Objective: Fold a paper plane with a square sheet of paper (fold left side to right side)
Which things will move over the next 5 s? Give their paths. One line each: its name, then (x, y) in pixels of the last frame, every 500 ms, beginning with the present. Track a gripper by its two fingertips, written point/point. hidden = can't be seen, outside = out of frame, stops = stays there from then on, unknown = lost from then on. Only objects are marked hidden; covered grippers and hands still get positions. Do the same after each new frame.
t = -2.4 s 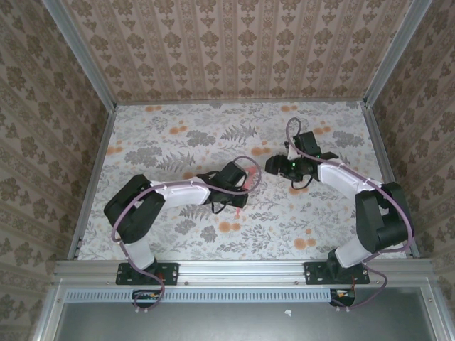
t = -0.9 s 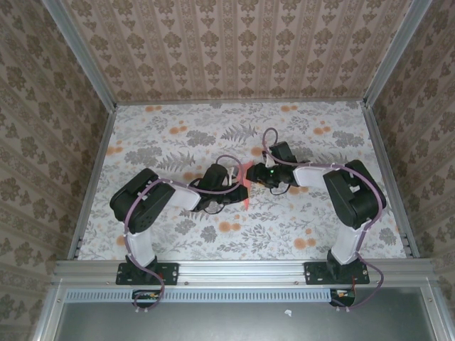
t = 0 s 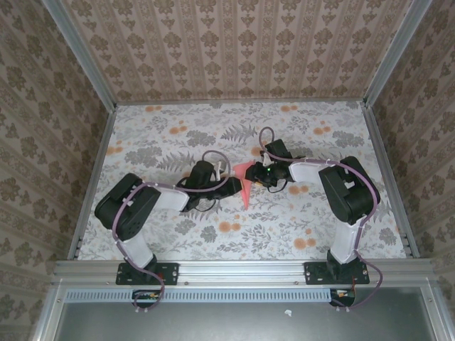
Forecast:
robot's left gripper: (236, 189)/(242, 186) (236, 184)/(241, 182) (241, 183)/(245, 180) (243, 182)/(245, 180) (243, 184)/(245, 181) (245, 186)/(247, 184) (243, 186)/(243, 186) stops
robot's right gripper: (246, 179)/(253, 182) (246, 179)/(253, 182) (246, 179)/(253, 182) (247, 179)/(253, 182) (247, 179)/(253, 182) (247, 179)/(253, 182) (246, 177)/(254, 180) (245, 170)/(254, 175) (242, 171)/(252, 176) (242, 172)/(251, 177) (243, 169)/(250, 172)

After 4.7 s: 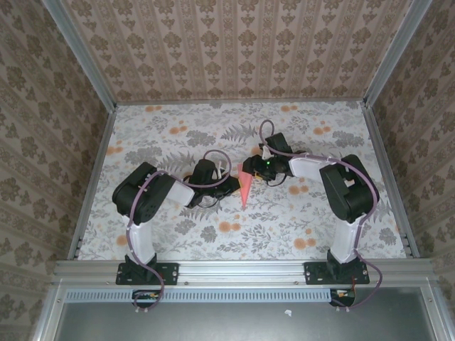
robot's left gripper: (241, 186)/(241, 186) (240, 186)/(240, 186) (240, 186)/(240, 186) (238, 185)/(240, 184) (242, 191)/(244, 190) (245, 196)/(247, 195) (242, 198)/(244, 196) (241, 199)/(243, 198) stops
robot's right gripper: (243, 170)/(253, 175) (241, 169)/(248, 172) (243, 173)/(251, 175) (244, 173)/(251, 176) (244, 173)/(251, 176) (244, 173)/(251, 176) (244, 173)/(251, 176) (244, 173)/(251, 175) (251, 173)/(253, 174) (242, 184)/(244, 184) (240, 182)/(242, 183)

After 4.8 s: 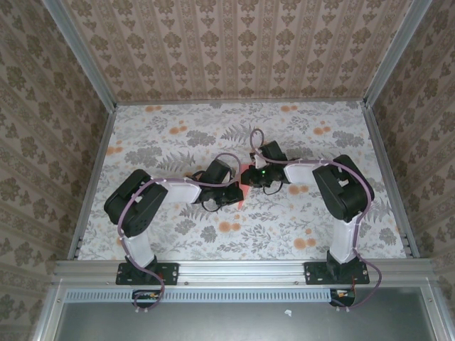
robot's left gripper: (241, 199)/(242, 199) (241, 200)/(241, 200) (241, 200)/(241, 200) (241, 200)/(241, 200) (241, 200)/(241, 200) (241, 200)/(241, 200) (240, 199)/(240, 199) (245, 198)/(245, 197) (243, 202)/(243, 202) (240, 202)/(241, 202) (236, 207)/(236, 207)
robot's right gripper: (240, 182)/(243, 183) (241, 182)/(243, 183) (246, 174)/(248, 175) (253, 163)/(255, 164) (260, 154)/(262, 154) (240, 180)/(242, 181) (241, 183)/(243, 183) stops

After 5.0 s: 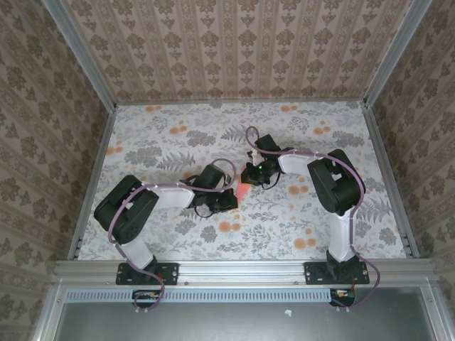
red folded paper: (245, 181) (245, 181) (246, 181) (247, 181) (246, 181) (246, 181) (247, 181) (248, 181) (256, 174) (260, 170) (261, 172)
robot's left gripper: (236, 207)/(237, 207) (229, 207)/(230, 207) (237, 202)/(240, 201) (236, 203)/(237, 203) (236, 203)/(237, 203) (236, 202)/(236, 202) (236, 202)/(236, 202) (236, 201)/(236, 201) (235, 201)/(237, 200) (217, 182)/(226, 179) (201, 174)/(212, 169)
robot's right gripper: (243, 183)/(244, 183) (243, 183)/(244, 183) (243, 183)/(244, 183) (248, 183)/(249, 183) (240, 192)/(240, 192) (242, 194)/(242, 194) (252, 184)/(252, 184) (263, 175)/(263, 175) (276, 162)/(277, 163) (271, 157)/(283, 161) (252, 174)/(268, 176)

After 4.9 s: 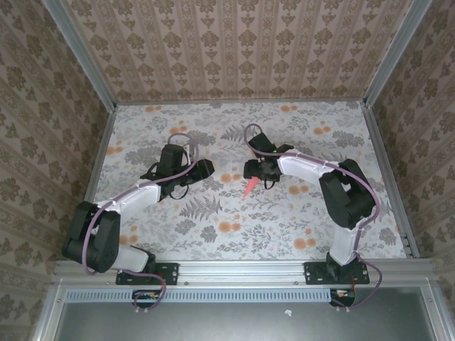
red folded paper: (260, 171) (262, 173) (263, 173) (263, 173) (264, 173) (250, 173) (249, 178) (252, 184) (254, 188) stops
robot's left gripper: (202, 172)/(212, 168) (200, 176)/(211, 171) (200, 175)/(211, 171) (200, 176)/(210, 172) (199, 177)/(210, 173) (197, 177)/(208, 173) (196, 179)/(207, 174) (191, 173)/(204, 169) stops
robot's right gripper: (250, 174)/(268, 176) (259, 176)/(268, 177) (264, 174)/(266, 174) (258, 173)/(270, 174) (264, 173)/(270, 173) (259, 168)/(259, 168) (264, 186)/(271, 187) (260, 196)/(274, 193) (255, 202)/(266, 198) (255, 200)/(265, 197) (257, 198)/(264, 196)

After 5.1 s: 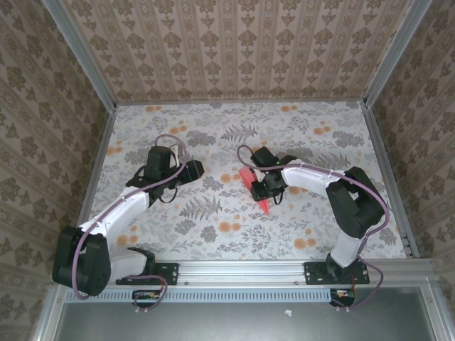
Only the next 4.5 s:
red folded paper: (254, 188) (252, 169) (252, 155) (257, 161) (262, 164) stops
robot's left gripper: (188, 173)/(201, 168) (187, 171)/(201, 167) (180, 166)/(201, 163) (179, 169)/(200, 166) (176, 165)/(197, 161) (143, 157)/(163, 147) (124, 173)/(150, 166) (130, 167)/(154, 164) (140, 160)/(164, 160) (139, 162)/(163, 161)
robot's right gripper: (257, 197)/(263, 195) (256, 191)/(257, 191) (255, 162)/(255, 162) (259, 170)/(261, 170) (257, 170)/(265, 169) (275, 155)/(303, 154) (314, 166)/(341, 171) (308, 157)/(333, 159) stops

